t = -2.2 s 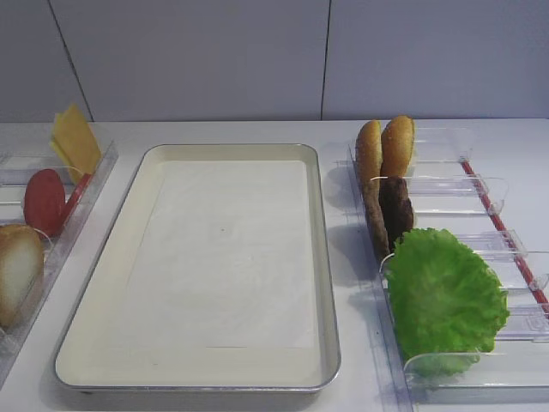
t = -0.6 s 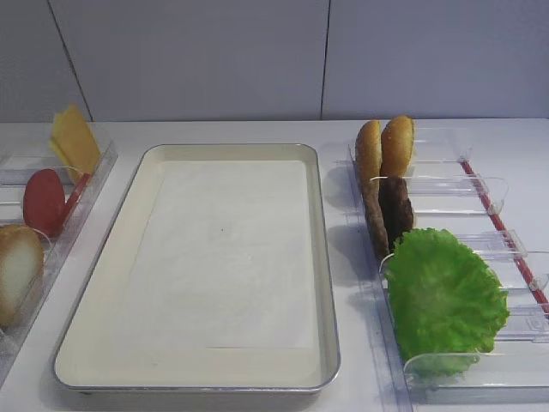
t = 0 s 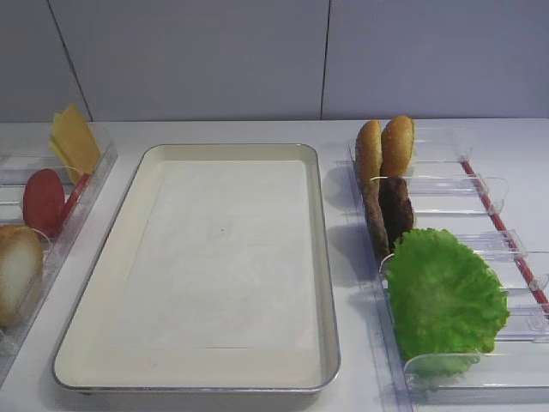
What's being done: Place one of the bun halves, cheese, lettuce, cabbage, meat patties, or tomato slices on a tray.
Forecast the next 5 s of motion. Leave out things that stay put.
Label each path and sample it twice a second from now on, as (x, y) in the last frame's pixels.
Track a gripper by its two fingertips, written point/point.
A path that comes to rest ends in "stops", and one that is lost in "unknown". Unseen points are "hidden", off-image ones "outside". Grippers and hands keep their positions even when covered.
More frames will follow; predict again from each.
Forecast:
bun half with pale cut face: (15, 276) (15, 276) (15, 276) (15, 273) (15, 269) (21, 214) (100, 162) (186, 217) (217, 257) (226, 280) (222, 286)
robot's left gripper: outside outside outside/(6, 239) outside/(19, 262) outside outside (74, 150)/(83, 146) (163, 238)/(169, 232) (202, 275)/(208, 269) (200, 286)/(210, 275) (166, 294)/(191, 278)

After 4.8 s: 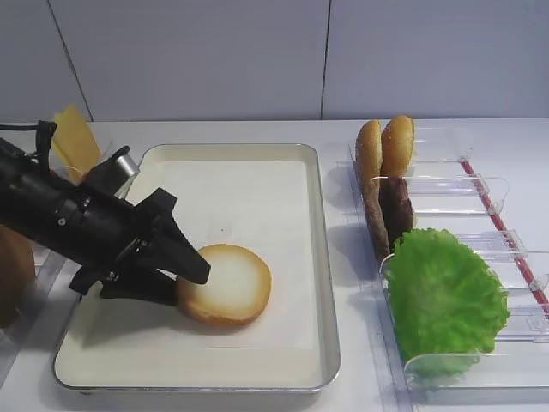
robot's left gripper: (182, 296)/(204, 278) (114, 274)/(145, 263) (34, 222)/(71, 217) outside outside stops

